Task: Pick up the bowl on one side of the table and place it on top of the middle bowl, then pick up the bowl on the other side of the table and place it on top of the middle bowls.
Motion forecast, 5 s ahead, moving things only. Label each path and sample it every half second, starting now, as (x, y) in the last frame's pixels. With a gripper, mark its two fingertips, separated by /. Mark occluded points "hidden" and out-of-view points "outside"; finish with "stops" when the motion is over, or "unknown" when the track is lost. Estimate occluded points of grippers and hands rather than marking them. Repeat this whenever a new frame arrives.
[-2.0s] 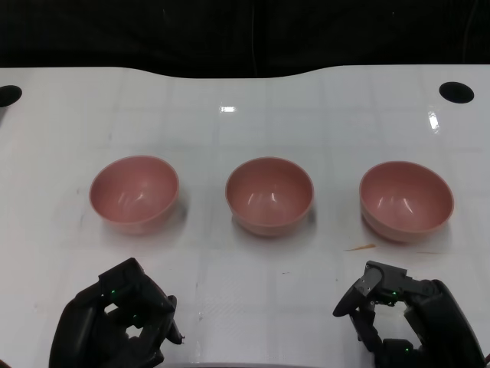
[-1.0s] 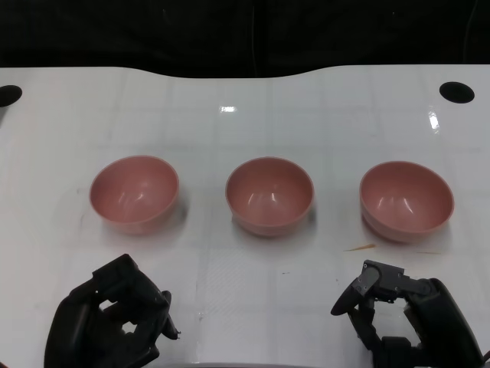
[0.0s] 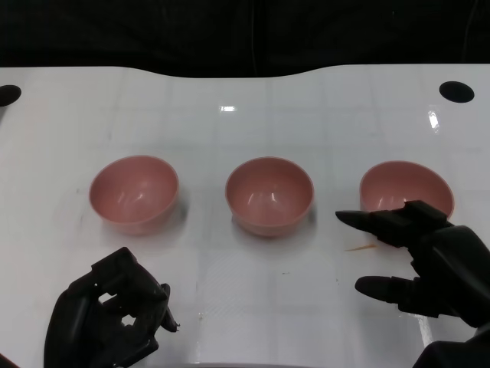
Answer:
pink bowl: (407, 202) (407, 202) (407, 202) (407, 202) (397, 195) (358, 143) (322, 143) (285, 155) (252, 168) (266, 177) (269, 179)
left gripper: (165, 285)/(166, 298) (171, 287)/(172, 299) (172, 288)/(174, 301) (171, 287)/(173, 299) (173, 289)/(175, 301) (175, 290)/(178, 303) stops
right gripper: (355, 284)/(336, 214) (375, 255)/(361, 172) (383, 254)/(370, 177) (381, 262)/(365, 197) (380, 238)/(370, 205) (340, 193)/(335, 164) (310, 194)/(304, 163) (282, 206)/(273, 172) (256, 217)/(244, 181) (268, 223)/(256, 189) (270, 225)/(256, 193)

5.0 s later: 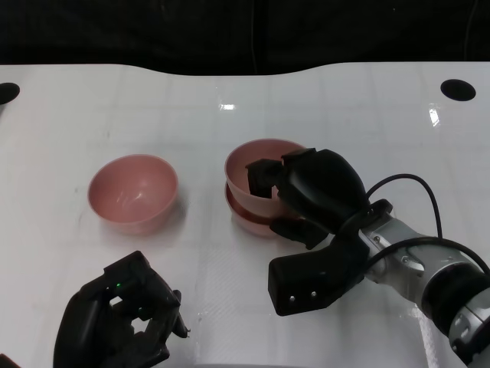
pink bowl: (269, 179) (258, 181) stops
pink bowl: (269, 196) (260, 193) stops
left gripper: (178, 291)/(179, 304) (183, 294)/(181, 306) (185, 295)/(180, 306) (183, 294)/(178, 305) (178, 289)/(177, 303) (172, 287)/(174, 301) (162, 284)/(165, 262) (152, 280)/(156, 223) (145, 267)/(149, 188) (145, 239)/(148, 158) (140, 234)/(153, 188)
right gripper: (270, 225)/(256, 193) (254, 228)/(238, 193) (248, 227)/(224, 176) (249, 222)/(223, 161) (279, 258)/(255, 204) (318, 287)/(299, 279) (332, 294)/(314, 289) (345, 300)/(329, 299) (353, 305)/(338, 306) (354, 305)/(338, 307) (352, 306)/(334, 308)

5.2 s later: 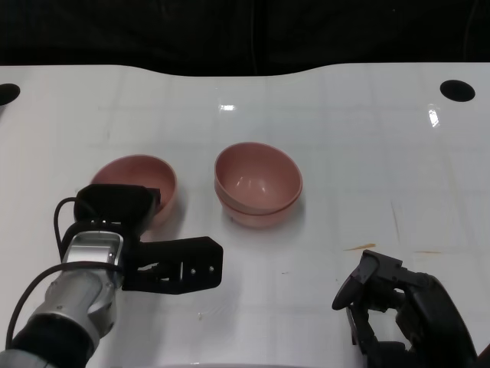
pink bowl: (133, 195) (130, 184) (145, 129) (200, 104) (248, 134) (252, 174) (255, 173) stops
left gripper: (138, 232)/(155, 199) (156, 225)/(163, 186) (175, 175)/(182, 137) (221, 160)/(234, 122) (258, 185)/(276, 148) (261, 220)/(280, 179) (269, 229)/(289, 163) (269, 235)/(288, 150) (243, 249)/(259, 169) (198, 275)/(217, 237) (164, 297)/(181, 291)

